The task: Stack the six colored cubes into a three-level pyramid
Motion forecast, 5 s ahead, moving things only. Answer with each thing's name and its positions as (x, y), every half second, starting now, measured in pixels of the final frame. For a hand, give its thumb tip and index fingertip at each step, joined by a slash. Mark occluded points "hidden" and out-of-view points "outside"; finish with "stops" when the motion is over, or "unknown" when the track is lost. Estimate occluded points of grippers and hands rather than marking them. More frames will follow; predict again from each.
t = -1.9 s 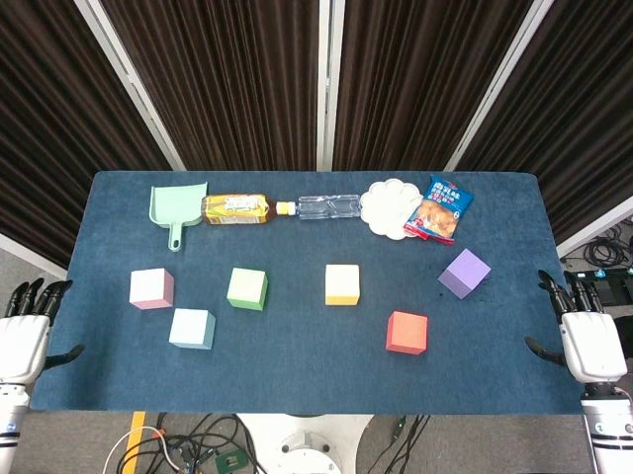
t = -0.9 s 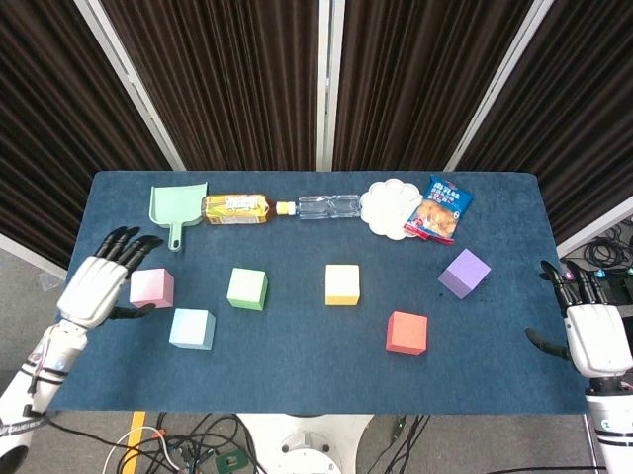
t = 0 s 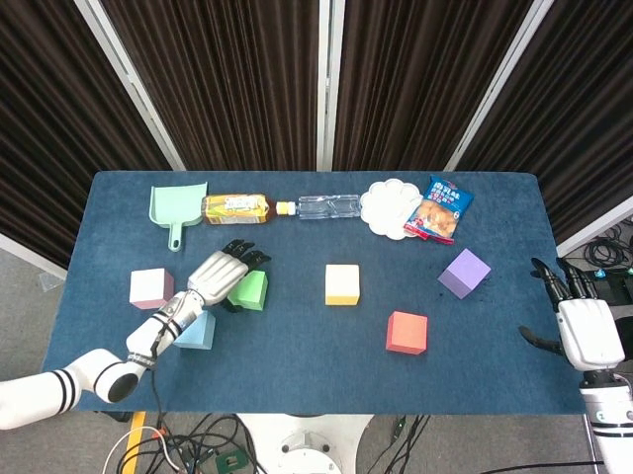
green cube: (247, 289) (249, 288) (268, 279) (274, 280) stops
yellow cube: (342, 284) (342, 284) (342, 284) (342, 284) (342, 284) (342, 284) (342, 284) (342, 284) (342, 284) (331, 283) (322, 282)
left robot hand: (241, 309)/(270, 258) (243, 304)/(266, 262) (265, 296)/(283, 257) (270, 298)/(289, 257) (271, 302)/(296, 251) (227, 299)/(247, 242) (214, 305)/(230, 244) (211, 308)/(229, 246) (213, 307)/(230, 247) (215, 304)/(231, 244) (220, 302)/(237, 243)
right robot hand: (520, 328)/(532, 259) (520, 330)/(533, 261) (522, 330)/(535, 262) (522, 330)/(536, 262) (521, 330)/(534, 262) (453, 327)/(450, 257) (393, 316)/(383, 248) (361, 307)/(352, 243) (347, 303)/(338, 244) (333, 300)/(326, 242) (333, 295)/(327, 236)

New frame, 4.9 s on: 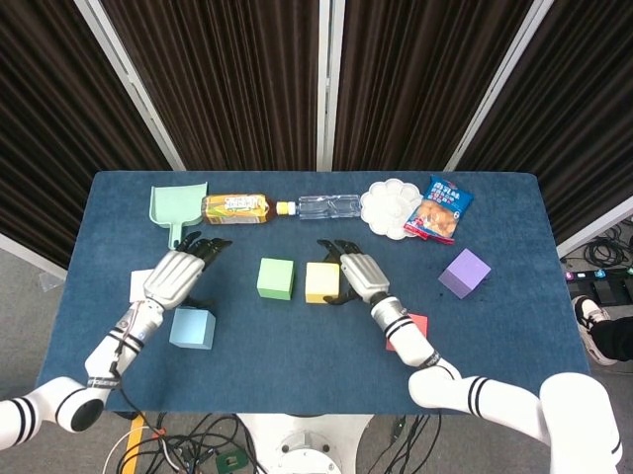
green cube: (276, 279) (276, 279) (276, 279) (278, 280) (284, 281) (290, 281) stops
left robot hand: (216, 302)/(231, 242) (238, 300)/(261, 245) (260, 300)/(285, 250) (276, 301)/(296, 256) (287, 297)/(301, 258) (292, 297)/(308, 258) (296, 298)/(312, 259) (297, 299)/(315, 259) (297, 302)/(319, 255) (243, 284)/(260, 227) (173, 298)/(180, 242)
right robot hand: (324, 298)/(318, 241) (369, 284)/(366, 218) (404, 278)/(405, 206) (417, 281)/(422, 210) (421, 281)/(426, 211) (424, 280)/(428, 210) (425, 279)/(430, 209) (426, 278)/(431, 209) (427, 278)/(432, 208) (434, 281)/(441, 210) (445, 285)/(453, 213)

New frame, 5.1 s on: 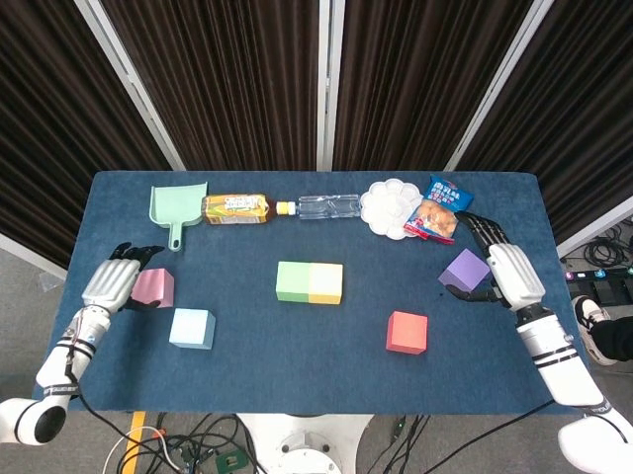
pink cube: (151, 288) (151, 288) (151, 288) (191, 274) (232, 270) (254, 275) (259, 278) (262, 279) stops
left robot hand: (159, 302)/(164, 248) (148, 315)/(160, 258) (151, 308)/(158, 263) (190, 292)/(200, 250) (231, 286)/(243, 248) (253, 290)/(267, 253) (259, 294)/(273, 257) (264, 294)/(276, 257) (266, 295)/(278, 256) (268, 295)/(281, 250) (267, 297)/(284, 245)
right robot hand: (447, 286)/(455, 214) (449, 287)/(459, 215) (448, 288)/(459, 216) (451, 288)/(463, 216) (454, 290)/(466, 217) (456, 289)/(470, 217) (458, 288)/(471, 217) stops

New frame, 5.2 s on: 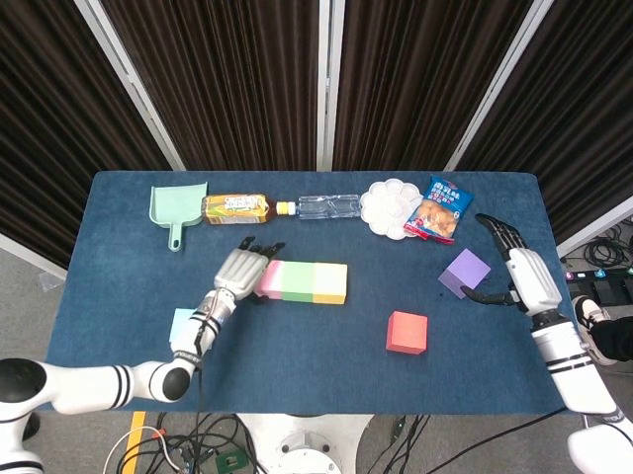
light blue cube: (192, 329) (192, 329) (192, 329) (192, 329) (193, 328) (198, 318) (217, 278) (251, 266) (271, 266) (274, 268) (277, 269)
left robot hand: (267, 298)/(285, 244) (238, 299)/(256, 242) (192, 315)/(207, 259) (178, 349)/(196, 293) (186, 349)/(203, 300) (196, 337)/(209, 295) (215, 298)/(227, 253) (249, 285)/(266, 242) (269, 284)/(285, 242) (272, 286)/(289, 244) (275, 286)/(292, 245)
right robot hand: (462, 287)/(476, 215) (464, 287)/(479, 214) (470, 290)/(486, 217) (473, 296)/(488, 224) (472, 298)/(487, 226) (473, 298)/(489, 227) (479, 298)/(498, 226) (482, 298)/(501, 225) stops

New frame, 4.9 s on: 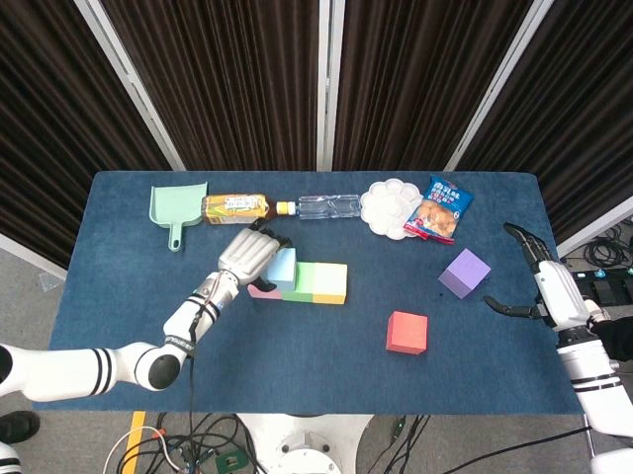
red cube: (407, 333) (407, 333) (407, 333) (407, 333) (407, 333) (407, 333) (407, 333) (407, 322) (378, 287) (337, 272) (322, 269)
left robot hand: (275, 286)/(292, 245) (275, 286)/(292, 245) (274, 288)/(295, 244) (268, 289)/(292, 235) (233, 283)/(247, 219) (188, 288)/(192, 222) (183, 292)/(187, 226) (173, 291)/(175, 224) (161, 293)/(161, 228) (157, 297)/(154, 232) (156, 300)/(155, 237)
right robot hand: (484, 297)/(504, 224) (484, 297)/(504, 224) (485, 296)/(504, 224) (481, 302)/(499, 231) (460, 336)/(467, 268) (430, 355)/(432, 289) (417, 353)/(415, 291) (411, 342)/(408, 279) (384, 305)/(378, 237) (342, 288)/(332, 224) (326, 285)/(318, 222)

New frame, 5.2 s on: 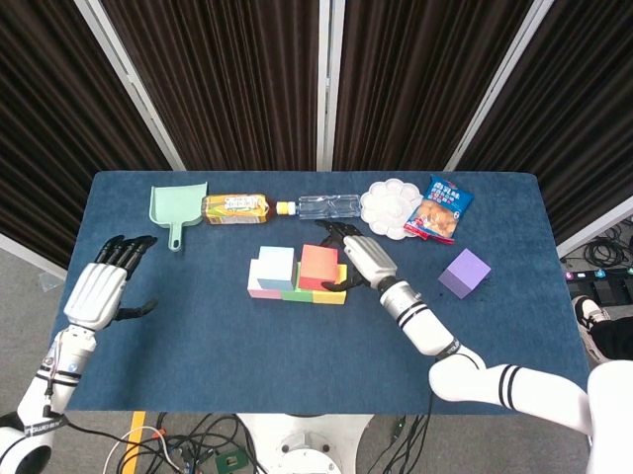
left robot hand: (156, 301)/(156, 239) (156, 304)/(157, 242) (156, 306)/(158, 245) (155, 307)/(157, 245) (156, 309)/(158, 247) (156, 309)/(158, 247) (156, 309)/(157, 247) (148, 309)/(146, 246) (134, 309)/(126, 245) stops
right robot hand: (322, 284)/(315, 221) (317, 287)/(310, 224) (315, 287)/(307, 226) (318, 288)/(307, 229) (325, 289)/(315, 229) (322, 290)/(312, 230) (320, 291)/(309, 230) (343, 286)/(334, 223) (390, 279)/(384, 209) (374, 295)/(369, 223) (315, 292)/(306, 225)

